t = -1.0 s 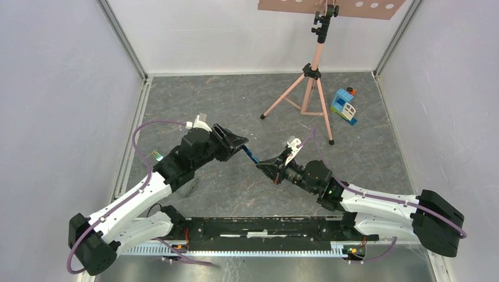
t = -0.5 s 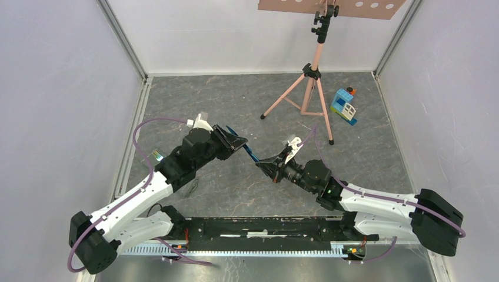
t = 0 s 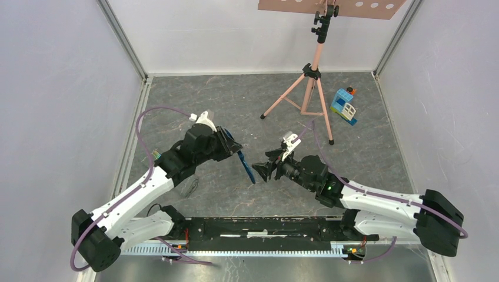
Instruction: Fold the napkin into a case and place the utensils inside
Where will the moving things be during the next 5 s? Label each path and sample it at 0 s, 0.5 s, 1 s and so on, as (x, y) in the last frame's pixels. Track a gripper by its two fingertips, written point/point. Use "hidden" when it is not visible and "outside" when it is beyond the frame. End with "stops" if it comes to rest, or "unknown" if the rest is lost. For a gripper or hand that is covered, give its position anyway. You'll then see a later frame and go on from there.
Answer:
blue metallic knife: (242, 158) (188, 155) (152, 155) (156, 161) (160, 166) (164, 172) (167, 173) (167, 173) (168, 174) (167, 176) (166, 178)
folded grey napkin: (171, 174) (171, 174) (171, 174) (171, 174) (174, 177) (178, 180) stops
iridescent utensil: (158, 157) (158, 157) (158, 157) (158, 157) (160, 161) (163, 165) (165, 167) stops
robot's left gripper: (237, 146)/(240, 145) (153, 136)/(156, 134) (139, 143)/(142, 140) (142, 150)/(144, 147) (146, 155)/(148, 152) (150, 163)/(153, 160) (154, 165)/(156, 162) (155, 166)/(157, 163) (155, 167)/(157, 163) (157, 170)/(158, 167) (160, 177)/(161, 173)
robot's right gripper: (253, 164)/(265, 153) (265, 171)/(281, 155) (272, 174)/(289, 158) (273, 173)/(290, 158) (273, 174)/(290, 159) (270, 175)/(287, 160) (235, 189)/(239, 180) (198, 192)/(198, 192) (198, 196)/(198, 196) stops

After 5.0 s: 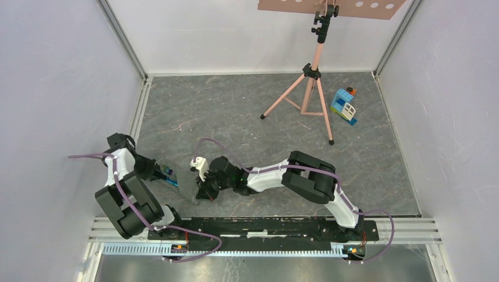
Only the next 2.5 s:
robot's left gripper: (159, 177)/(161, 173) (167, 177)/(169, 174) (162, 180)/(168, 170) (179, 138)/(189, 131) (183, 95)/(199, 101) (166, 77)/(185, 89)
robot's right gripper: (197, 196)/(197, 196) (197, 196)/(197, 196) (197, 196)/(197, 196) (201, 189)/(205, 183) (262, 135)/(282, 116) (323, 109)/(352, 91)

